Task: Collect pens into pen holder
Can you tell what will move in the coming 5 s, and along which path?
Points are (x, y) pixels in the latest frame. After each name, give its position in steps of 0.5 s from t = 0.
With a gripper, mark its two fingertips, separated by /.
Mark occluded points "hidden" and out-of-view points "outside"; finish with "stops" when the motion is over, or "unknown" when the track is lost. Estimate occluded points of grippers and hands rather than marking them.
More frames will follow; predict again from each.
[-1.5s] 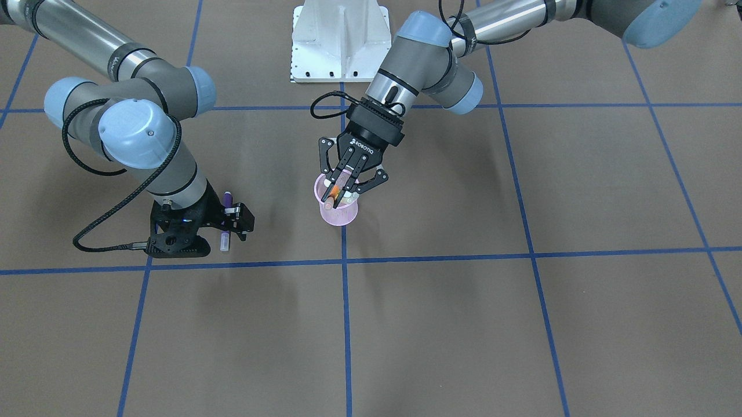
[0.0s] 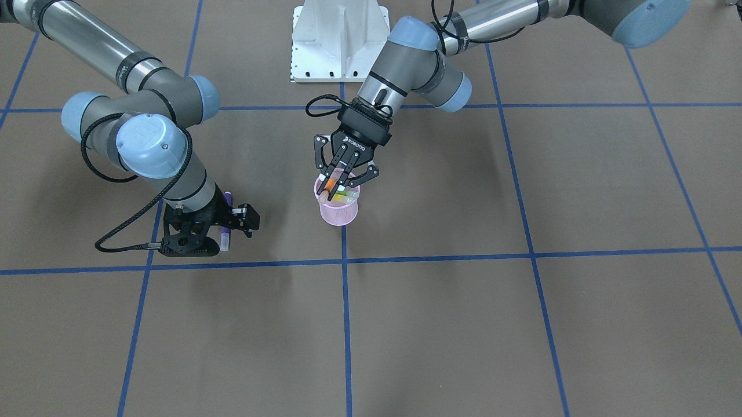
orange pen: (335, 180) (335, 189) (335, 199) stops
purple pen: (226, 221) (226, 221) (226, 221) (226, 221) (226, 221) (226, 221) (226, 221) (230, 219) (240, 213) (253, 206) (266, 200)
robot's left gripper: (327, 198)/(319, 194) (335, 200)/(308, 184) (345, 203)/(304, 179) (361, 220)/(318, 197) (378, 234)/(333, 211) (382, 238)/(337, 215) (384, 239)/(339, 216) (396, 246)/(349, 223) (452, 262)/(405, 244) (514, 256)/(470, 245) (554, 253)/(510, 244)
robot's right gripper: (250, 234)/(207, 235) (249, 234)/(207, 235) (252, 232)/(210, 233) (249, 233)/(210, 234) (239, 233)/(211, 234) (236, 232)/(214, 233) (233, 232)/(219, 232) (236, 229)/(228, 230) (238, 227)/(230, 227) (230, 225)/(221, 226) (267, 208)/(258, 210)

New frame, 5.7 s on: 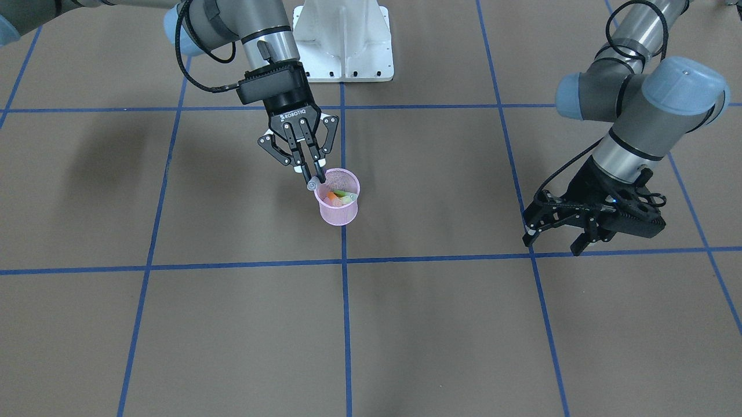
purple pen: (315, 173) (320, 178) (325, 183) (329, 189) (330, 197) stops
robot's left gripper: (570, 253)/(525, 244) (572, 254)/(528, 245) (574, 255)/(530, 246) (574, 255)/(531, 247) (576, 255)/(532, 247) (595, 259)/(549, 250) (673, 256)/(622, 244) outside/(691, 226) outside outside outside
robot's right gripper: (323, 183)/(314, 186) (328, 195)/(319, 198) (334, 191)/(325, 194) (335, 192)/(327, 194) (348, 185)/(317, 193) (360, 166)/(314, 182) (284, 184)/(233, 202) (125, 203)/(63, 222) (24, 192)/outside outside outside

